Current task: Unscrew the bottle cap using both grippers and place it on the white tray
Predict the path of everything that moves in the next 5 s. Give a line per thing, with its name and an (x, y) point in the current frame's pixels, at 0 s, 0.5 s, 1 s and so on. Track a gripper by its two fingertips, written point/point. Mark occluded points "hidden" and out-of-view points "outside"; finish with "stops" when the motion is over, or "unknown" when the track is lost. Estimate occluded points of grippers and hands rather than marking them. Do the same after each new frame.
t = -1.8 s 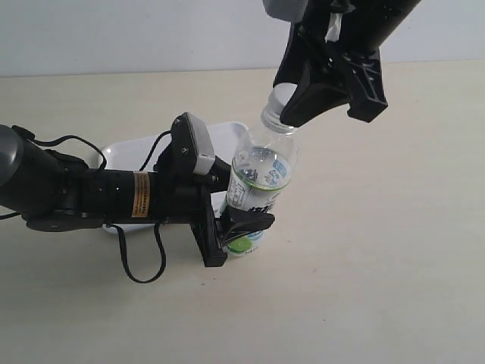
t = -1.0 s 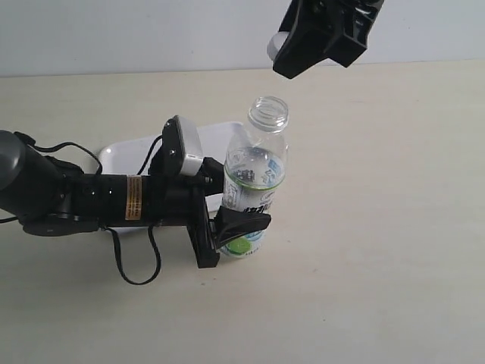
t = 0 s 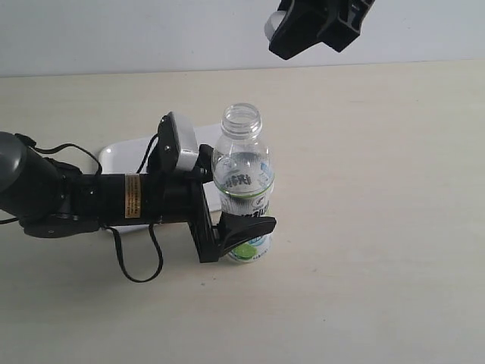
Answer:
white bottle cap: (277, 26) (277, 24) (268, 22) (260, 24) (263, 43) (239, 57) (218, 103) (205, 138) (202, 153) (203, 162) (205, 167)
robot's left gripper: (254, 170)/(277, 222) (247, 168)/(268, 220) (232, 188)/(241, 243) (185, 165)/(189, 215) (141, 145)/(154, 186) (111, 131)/(134, 160) (99, 127)/(125, 150) stops
robot's right gripper: (276, 55)/(284, 20) (275, 53)/(284, 18) (264, 39)/(277, 5) (256, 45)/(272, 16) (246, 43)/(267, 23) (222, 53)/(249, 43) (201, 109)/(226, 96) (194, 137)/(219, 124) (191, 143)/(215, 132) (197, 158)/(221, 147) (197, 160)/(230, 144)

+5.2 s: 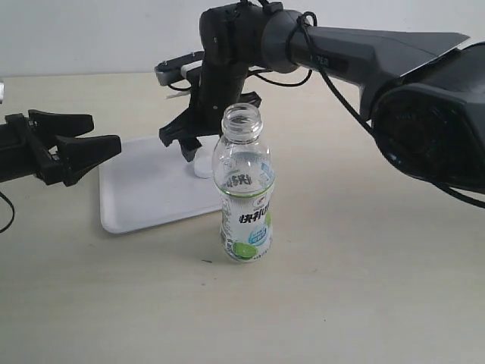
robot's left gripper: (95, 122)/(123, 142) (88, 117)/(117, 127) (100, 115)/(102, 115) (102, 138)/(102, 138) (41, 168)/(41, 168) outside outside outside outside outside outside
robot's right gripper: (196, 145)/(232, 128) (206, 47)/(229, 37) outside outside outside outside stops

